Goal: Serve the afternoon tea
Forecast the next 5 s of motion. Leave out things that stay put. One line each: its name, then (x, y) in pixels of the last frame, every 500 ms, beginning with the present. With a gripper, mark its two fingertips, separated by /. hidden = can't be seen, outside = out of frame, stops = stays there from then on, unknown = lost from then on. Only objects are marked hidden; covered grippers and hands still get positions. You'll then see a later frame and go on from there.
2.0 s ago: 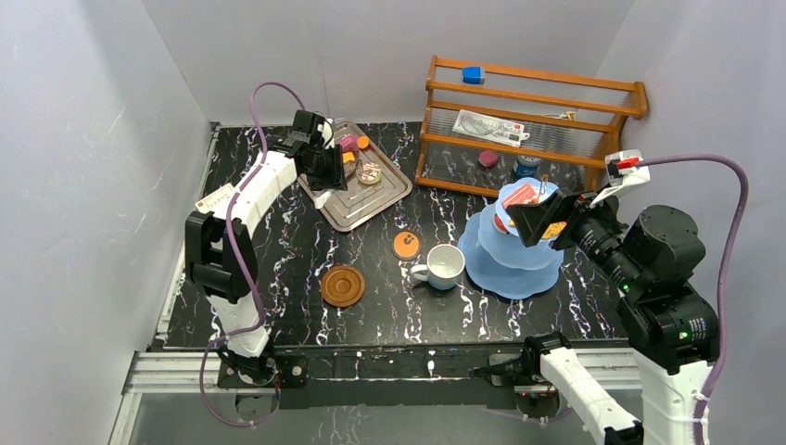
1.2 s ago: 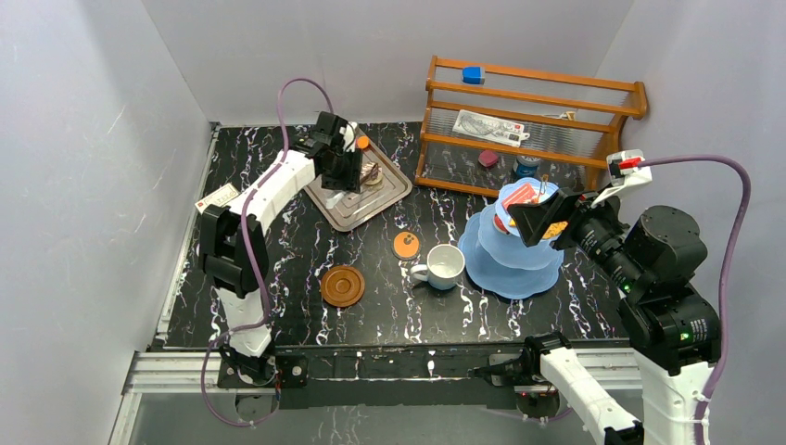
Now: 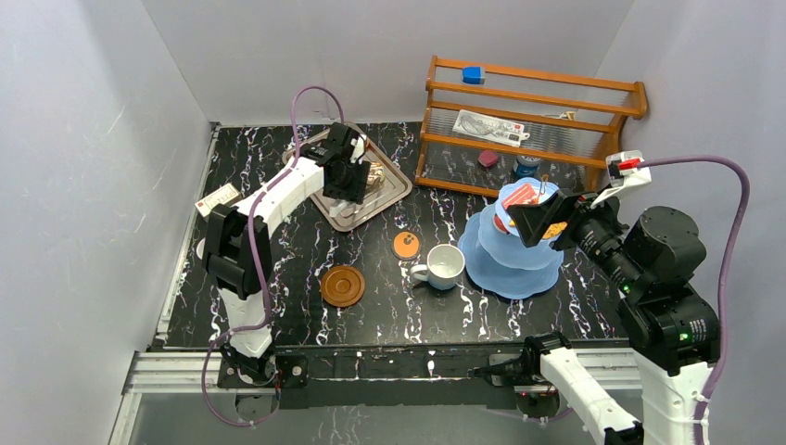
metal serving tongs: (356, 194) (359, 194) (359, 194) (356, 188) (355, 186) (373, 208) (406, 247) (437, 266) (462, 268) (482, 269) (488, 267)
chocolate-striped donut: (372, 176) (372, 176) (372, 174) (370, 167) (376, 161) (411, 181) (451, 226) (483, 251) (506, 255) (525, 256) hidden
robot's left gripper: (344, 199)/(359, 202) (347, 198)/(362, 202) (348, 195)/(363, 199) (348, 193)/(361, 196) (343, 185)/(356, 188) (366, 208)/(379, 212) (398, 250)/(410, 256) (430, 272)/(441, 282) (455, 271)/(466, 281) (473, 272)/(484, 282) (481, 264)/(493, 274)
robot's right gripper: (508, 202)/(546, 197) (508, 203)/(546, 197) (507, 202)/(545, 197) (508, 202)/(546, 196) (511, 201)/(550, 195) (518, 192)/(560, 188) stops

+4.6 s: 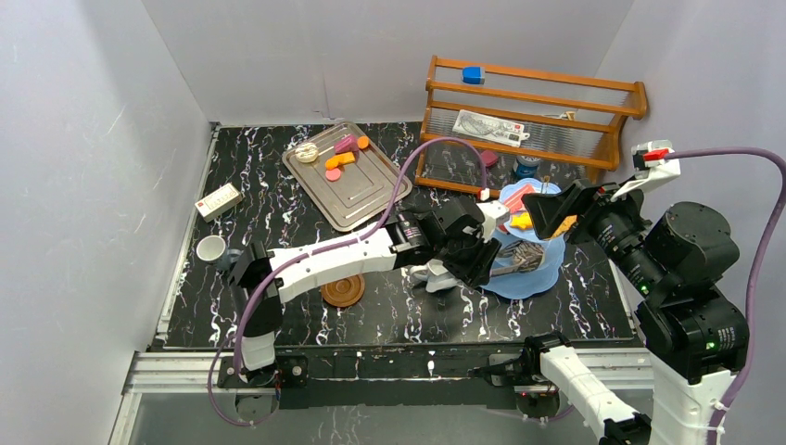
metal serving tongs: (484, 269) (489, 266) (494, 263) (499, 261) (501, 261) (502, 261) (502, 262) stops
robot's left gripper: (476, 271)/(487, 281) (482, 264)/(493, 274) (486, 256)/(497, 266) (490, 256)/(501, 266) (493, 250)/(503, 261) (492, 252)/(504, 263) (493, 255)/(504, 266) stops

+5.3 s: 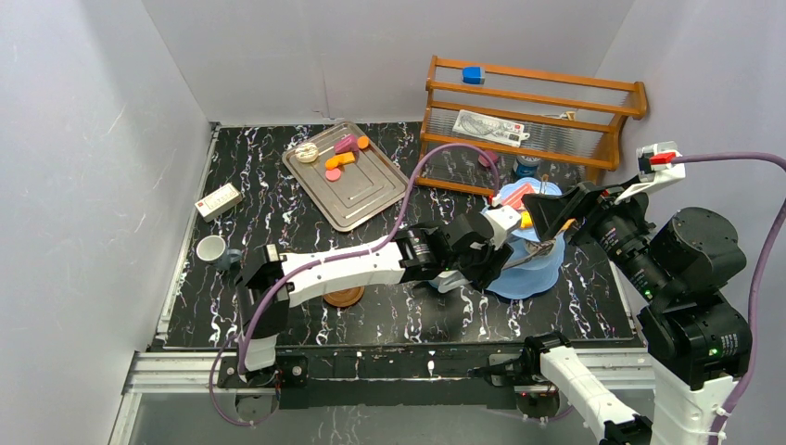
robot's left gripper: (485, 261)/(497, 274) (482, 264)/(494, 277) (480, 264)/(494, 279) (481, 263)/(494, 277) (474, 268)/(485, 280) (473, 275)/(482, 285) (478, 274)/(486, 283) (480, 265)/(489, 275) (486, 271)/(495, 281) (490, 275)/(499, 285) (494, 276)/(502, 287)

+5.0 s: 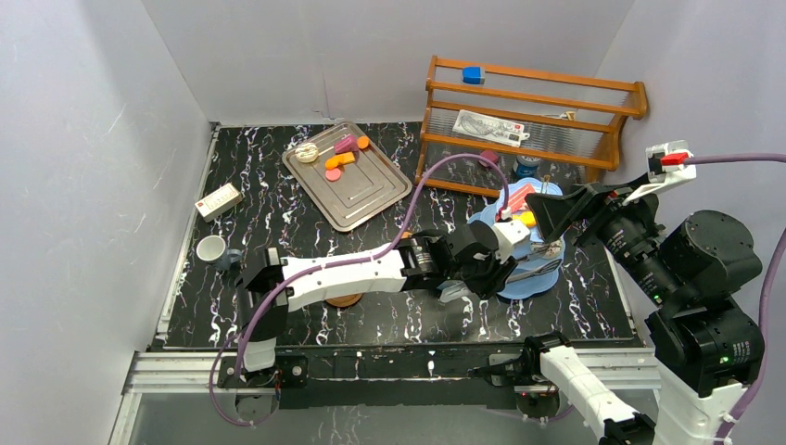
metal serving tongs: (499, 272) (501, 269) (502, 265) (498, 265) (473, 272) (434, 265) (372, 222) (328, 191) (322, 187) stops
robot's left gripper: (494, 276)/(502, 287) (495, 270)/(503, 281) (494, 266)/(502, 276) (495, 266)/(503, 277) (467, 275)/(476, 285) (423, 264)/(435, 274) (367, 217)/(382, 222) (317, 194)/(333, 195) stops
robot's right gripper: (526, 190)/(568, 183) (526, 190)/(568, 183) (526, 189)/(568, 181) (526, 189)/(568, 182) (525, 191)/(567, 183) (523, 191)/(564, 184) (508, 200)/(546, 195) stops

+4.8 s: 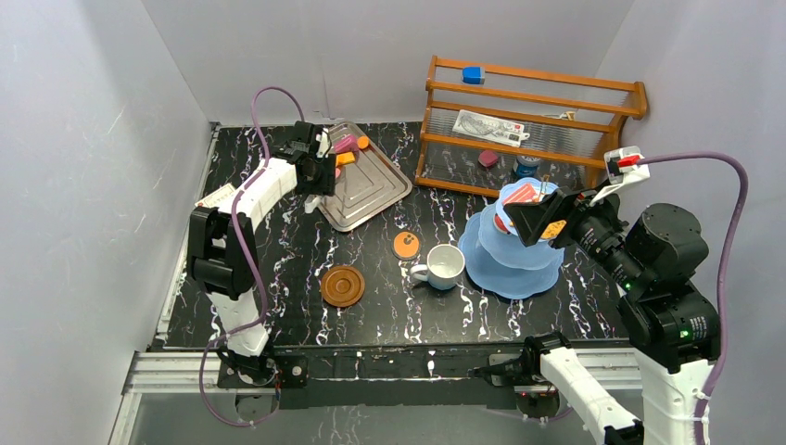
metal serving tongs: (322, 184) (322, 185) (322, 187) (326, 192) (332, 200) (369, 225) (409, 251) (441, 264) (463, 265) (476, 261) (484, 259)
round pink macaron: (333, 175) (333, 175) (332, 174) (338, 176) (350, 181) (397, 206) (447, 232) (482, 248) (505, 252) (522, 251) (532, 251)
robot's left gripper: (316, 193)/(330, 194) (315, 193)/(327, 194) (315, 194)/(326, 194) (314, 202)/(325, 202) (326, 203)/(337, 203) (374, 221)/(385, 224) (409, 255)/(419, 261) (437, 266)/(447, 273) (460, 265)/(469, 273) (478, 263)/(486, 271) (483, 257)/(492, 267)
robot's right gripper: (505, 201)/(542, 193) (506, 202)/(543, 194) (511, 201)/(549, 193) (511, 201)/(550, 193) (512, 199)/(551, 191) (515, 195)/(556, 187) stops

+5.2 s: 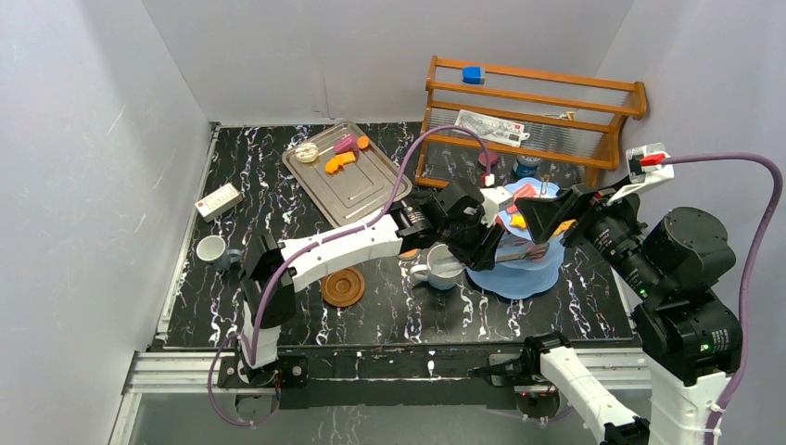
metal serving tongs: (485, 259) (484, 259) (456, 256) (414, 241) (348, 195) (311, 179) stops
robot's left gripper: (482, 257)/(492, 267) (477, 260)/(486, 269) (449, 255)/(460, 264) (412, 239)/(425, 247) (338, 196)/(351, 198) (305, 186)/(319, 187) stops

